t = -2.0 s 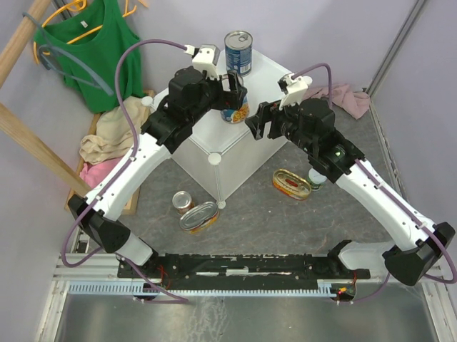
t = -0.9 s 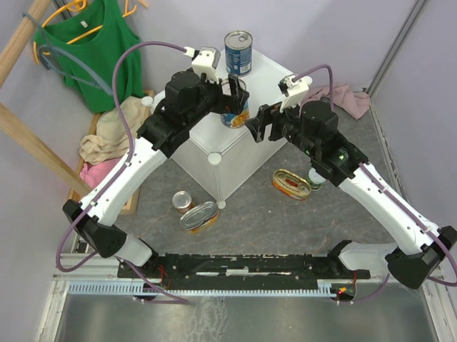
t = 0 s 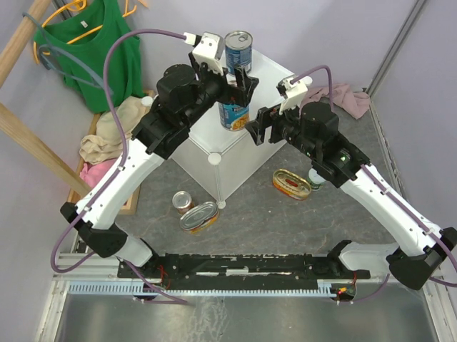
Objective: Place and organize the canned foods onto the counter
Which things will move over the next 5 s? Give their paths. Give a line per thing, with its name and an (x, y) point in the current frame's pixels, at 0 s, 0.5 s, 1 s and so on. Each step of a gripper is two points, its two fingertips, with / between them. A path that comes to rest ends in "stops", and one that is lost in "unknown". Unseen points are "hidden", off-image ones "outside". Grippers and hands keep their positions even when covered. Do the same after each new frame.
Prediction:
tall blue soup can with food picture: (234, 105) (234, 105) (234, 105) (234, 105) (240, 97) (251, 86) (260, 75) (265, 67) stops
robot's left gripper: (228, 69)/(257, 79) (191, 77)/(222, 84) (174, 98)/(204, 101) (166, 110)/(196, 112) (165, 115)/(195, 117) (169, 116)/(199, 118) (169, 117)/(199, 119) (170, 118)/(200, 120) (170, 119)/(199, 120) (173, 122)/(202, 124) (168, 133)/(195, 135)
robot's right gripper: (246, 124)/(267, 114) (237, 125)/(258, 114) (222, 132)/(243, 118) (202, 130)/(221, 116) (209, 118)/(228, 105) (228, 102)/(247, 92) (235, 98)/(254, 89) (242, 90)/(262, 82) (251, 83)/(271, 76) (254, 106)/(272, 91) (273, 164)/(273, 136)

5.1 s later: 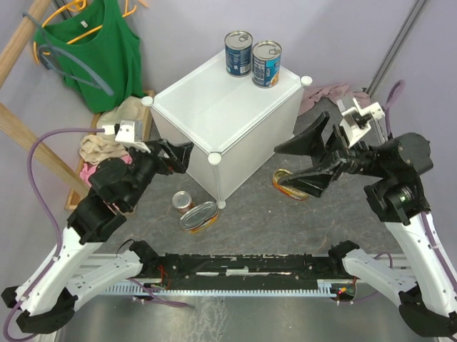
small orange-labelled can: (183, 202) (183, 202) (183, 202) (183, 202) (183, 202) (183, 202) (183, 202) hidden hidden (179, 186) (170, 147)
robot's left gripper: (167, 140)/(193, 142) (161, 173)/(184, 173) (159, 186)/(183, 184) (159, 187)/(183, 185) (162, 192)/(186, 187) (166, 203)/(190, 196) (169, 205)/(192, 198) (172, 205)/(193, 199) (173, 203)/(191, 197) (165, 188)/(183, 181) (148, 146)/(168, 138)
robot's right gripper: (279, 177)/(275, 148) (294, 211)/(281, 179) (296, 214)/(287, 183) (289, 173)/(303, 158) (298, 161)/(319, 153) (304, 160)/(329, 157) (306, 165)/(332, 164) (306, 165)/(333, 164) (306, 164)/(333, 163) (305, 164)/(331, 163) (308, 161)/(334, 162)

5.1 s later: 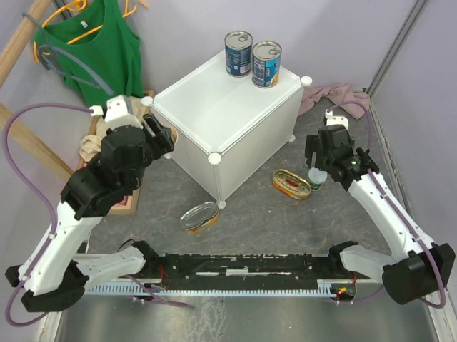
small orange-labelled can: (167, 136) hidden hidden (194, 78) (199, 77) (203, 76) (206, 76) stops
small green can with white lid: (317, 178) (317, 178) (317, 178) (317, 178) (317, 178) (317, 178) (317, 178) (317, 177) (318, 168) (314, 149) (296, 130)
robot's left gripper: (147, 137)/(169, 130) (173, 108)/(196, 105) (179, 78)/(200, 73) (182, 77)/(202, 73) (188, 75)/(207, 71) (192, 74)/(211, 70) (195, 74)/(216, 71) (196, 79)/(219, 75) (192, 77)/(218, 73) (187, 74)/(214, 69) (164, 84)/(192, 78)
robot's right gripper: (310, 160)/(337, 161) (316, 157)/(342, 160) (320, 157)/(345, 162) (315, 163)/(338, 169) (311, 169)/(334, 175) (308, 172)/(329, 179) (308, 173)/(325, 179) (309, 174)/(326, 179) (312, 164)/(330, 169) (312, 142)/(332, 146) (298, 119)/(320, 121)

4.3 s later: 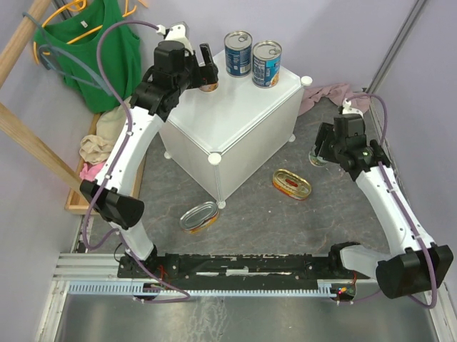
small green can with white lid: (319, 155) (301, 136) (284, 117) (262, 102) (248, 93) (243, 89) (242, 88) (241, 90) (239, 90) (237, 89) (235, 87)
robot's left gripper: (190, 74)/(216, 70) (173, 76)/(201, 70) (153, 110)/(180, 102) (152, 135)/(176, 128) (151, 147)/(174, 139) (153, 153)/(176, 146) (155, 153)/(177, 146) (155, 153)/(178, 147) (157, 154)/(179, 147) stops
robot's right gripper: (314, 149)/(333, 154) (304, 127)/(325, 129) (277, 114)/(298, 112) (255, 101)/(276, 98) (240, 93)/(261, 90) (235, 87)/(255, 84) (235, 88)/(256, 85) (233, 91)/(253, 88) (232, 91)/(252, 88) (229, 90)/(250, 87) (227, 88)/(250, 85)

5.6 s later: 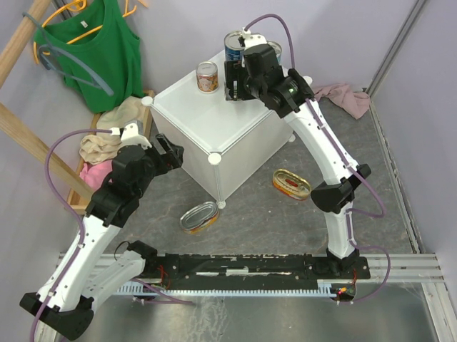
robot's left gripper: (160, 155)/(182, 148) (160, 156)/(182, 149) (160, 156)/(182, 149) (160, 156)/(181, 149) (161, 159)/(183, 153) (166, 167)/(187, 160) (177, 184)/(199, 180) (176, 187)/(197, 183) (175, 184)/(196, 179) (175, 182)/(195, 177) (174, 178)/(194, 174)
robot's right gripper: (227, 90)/(250, 86) (229, 94)/(252, 91) (231, 95)/(254, 92) (231, 97)/(254, 93) (234, 107)/(257, 103) (249, 126)/(272, 120) (274, 152)/(299, 146) (278, 176)/(302, 166) (280, 184)/(302, 172) stops

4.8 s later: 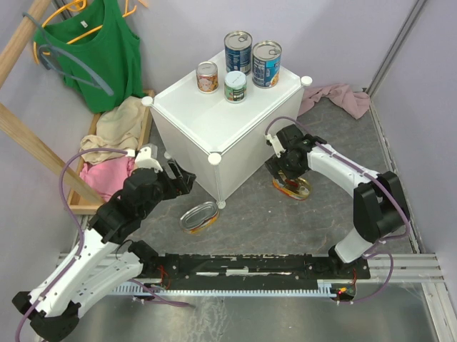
gold and red oval tin: (291, 184) (291, 184) (292, 186) (292, 188) (291, 188) (292, 186) (285, 175) (269, 159) (244, 138) (233, 131) (228, 127)
robot's left gripper: (174, 180)/(194, 175) (173, 177)/(194, 173) (173, 177)/(194, 172) (172, 177)/(193, 172) (170, 176)/(191, 170) (170, 175)/(191, 169) (169, 174)/(190, 168) (169, 174)/(190, 168) (169, 174)/(190, 168) stops
robot's right gripper: (281, 186)/(300, 174) (281, 188)/(300, 176) (282, 190)/(299, 180) (283, 191)/(299, 182) (282, 192)/(299, 186) (281, 187)/(300, 181) (275, 180)/(295, 171) (261, 165)/(281, 152) (233, 143)/(253, 130) (220, 134)/(240, 120) (213, 127)/(231, 113)

